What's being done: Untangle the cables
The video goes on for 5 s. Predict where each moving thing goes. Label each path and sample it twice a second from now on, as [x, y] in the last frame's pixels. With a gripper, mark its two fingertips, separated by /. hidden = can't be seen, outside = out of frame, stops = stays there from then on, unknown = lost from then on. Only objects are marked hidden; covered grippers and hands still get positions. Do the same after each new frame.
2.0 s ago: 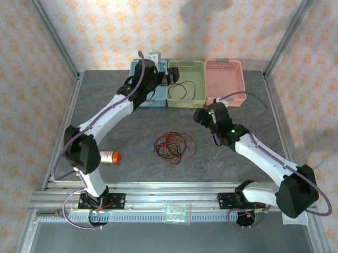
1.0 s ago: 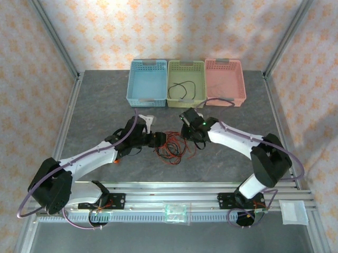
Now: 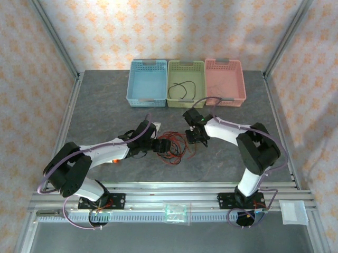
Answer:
red cable: [180, 143] [180, 138] [180, 134] [179, 129] [176, 126] [176, 115] [176, 100] [176, 83] [171, 69] [161, 63] [152, 67]
red cable: [170, 142] [171, 141] [172, 140] [172, 139] [172, 138] [171, 135] [169, 132] [167, 133] stops
robot's left gripper: [158, 143]/[169, 145] [156, 144]/[167, 146] [155, 143]/[167, 145] [155, 124]/[168, 127] [171, 117]/[180, 122] [178, 111]/[178, 111] [177, 92]/[177, 92] [173, 73]/[173, 73] [167, 62]/[167, 62] [148, 50]/[148, 50] [144, 54]/[144, 54]
robot's right gripper: [191, 140]/[198, 138] [190, 139]/[194, 139] [197, 130]/[197, 130] [197, 111]/[197, 111] [192, 109]/[192, 109] [192, 105]/[196, 104] [191, 96]/[204, 96] [185, 106]/[196, 106] [181, 111]/[189, 112] [187, 118]/[196, 120] [187, 115]/[195, 117]

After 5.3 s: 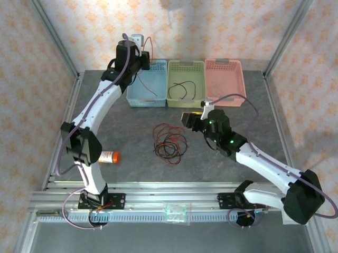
red cable: [147, 69] [151, 73] [152, 82] [152, 89] stops
robot's left gripper: [145, 54]/[145, 54] [150, 60]/[151, 60] [147, 72]/[154, 72] [141, 75]/[153, 75] [144, 92]/[156, 93] [143, 123]/[151, 122] [145, 130]/[152, 130] [149, 129]/[154, 129] [149, 132]/[154, 132] [150, 132]/[155, 132] [153, 132]/[153, 132]
robot's right gripper: [184, 114]/[192, 114] [182, 108]/[191, 107] [184, 108]/[193, 107] [189, 114]/[198, 114] [184, 120]/[192, 120] [180, 127]/[185, 127] [172, 120]/[177, 121] [174, 116]/[179, 117] [176, 114]/[181, 115] [176, 114]/[181, 115] [179, 114]/[185, 115]

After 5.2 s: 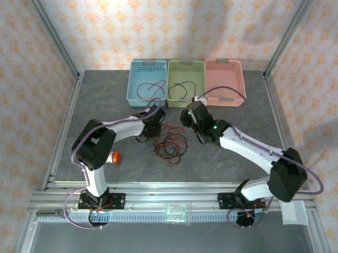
red cable: [168, 135] [166, 135] [162, 130] [161, 129] [160, 129] [159, 126] [158, 125] [158, 125] [158, 118] [156, 102] [154, 85]
robot's left gripper: [152, 132]/[152, 132] [148, 117]/[148, 117] [148, 112]/[148, 112] [147, 111]/[147, 111] [147, 112]/[147, 112] [143, 108]/[143, 108] [142, 114]/[151, 112] [148, 115]/[154, 113] [154, 113]/[154, 113] [153, 95]/[153, 95] [152, 79]/[152, 79]
robot's right gripper: [184, 114]/[190, 115] [182, 113]/[189, 114] [165, 123]/[172, 121] [155, 129]/[160, 126] [147, 129]/[151, 127] [149, 127]/[149, 127] [149, 122]/[149, 122] [150, 122]/[150, 122] [149, 123]/[150, 122] [152, 123]/[157, 122] [156, 130]/[161, 129]

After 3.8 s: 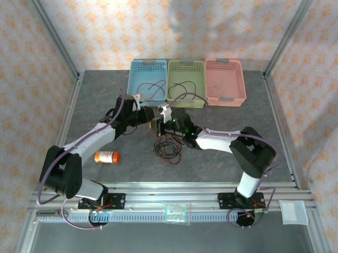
red cable: [158, 125] [157, 108] [155, 92] [153, 79] [150, 79] [147, 80] [146, 82] [148, 87] [151, 90] stops
robot's left gripper: [152, 114]/[154, 113] [153, 103]/[153, 103] [154, 88]/[154, 88] [145, 61]/[145, 61] [137, 53]/[137, 53] [143, 57]/[143, 57] [143, 60]/[143, 60] [141, 61]/[141, 61] [141, 70]/[150, 70] [143, 80]/[154, 80] [150, 114]/[159, 114]
robot's right gripper: [150, 122]/[150, 122] [151, 123]/[155, 122] [154, 127]/[159, 126] [160, 135]/[165, 135] [162, 131]/[171, 129] [166, 112]/[183, 111] [176, 106]/[193, 107] [178, 109]/[195, 110] [179, 110]/[197, 112] [177, 121]/[194, 122] [173, 134]/[182, 133]

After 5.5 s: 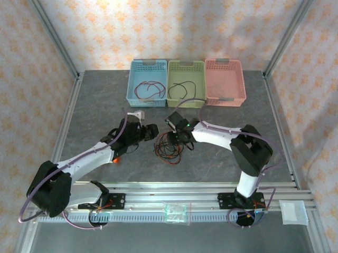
red cable: [171, 139] [171, 139] [171, 140] [169, 132] [167, 124] [176, 107] [186, 100] [192, 98] [181, 104] [176, 105] [176, 105]
robot's left gripper: [148, 130]/[157, 128] [153, 137]/[162, 135] [156, 138]/[165, 135] [157, 140]/[166, 138] [157, 141]/[165, 139] [157, 141]/[166, 139] [156, 141]/[165, 139] [143, 120]/[156, 120] [144, 104]/[159, 111] [164, 102]/[173, 114] [172, 109]/[174, 113]
robot's right gripper: [171, 141]/[179, 139] [172, 140]/[176, 139] [173, 136]/[173, 136] [170, 130]/[170, 130] [163, 115]/[163, 115] [179, 97]/[179, 97] [191, 81]/[191, 81] [193, 79]/[193, 79] [182, 85]/[182, 85] [176, 88]/[176, 88] [176, 88]/[176, 88]

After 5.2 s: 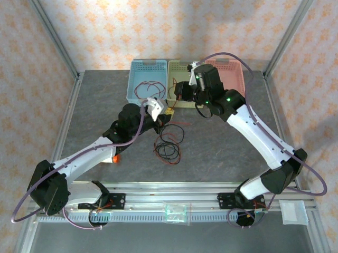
red cable: [176, 105] [162, 96] [154, 87] [151, 80] [150, 80] [152, 85] [153, 87] stops
robot's left gripper: [173, 111]/[173, 111] [169, 105]/[169, 105] [159, 89]/[159, 89] [147, 67]/[147, 67] [151, 65]/[151, 65] [153, 76]/[158, 76] [149, 82]/[160, 84] [145, 105]/[157, 107] [143, 129]/[153, 127] [139, 129]/[147, 126] [143, 127]/[151, 126]
robot's right gripper: [176, 88]/[176, 88] [179, 88]/[190, 89] [187, 101]/[200, 104] [184, 109]/[197, 111] [183, 115]/[195, 116] [186, 113]/[198, 115] [188, 115]/[200, 116] [178, 119]/[186, 120] [166, 135]/[173, 133] [161, 148]/[168, 145] [164, 145]/[164, 145]

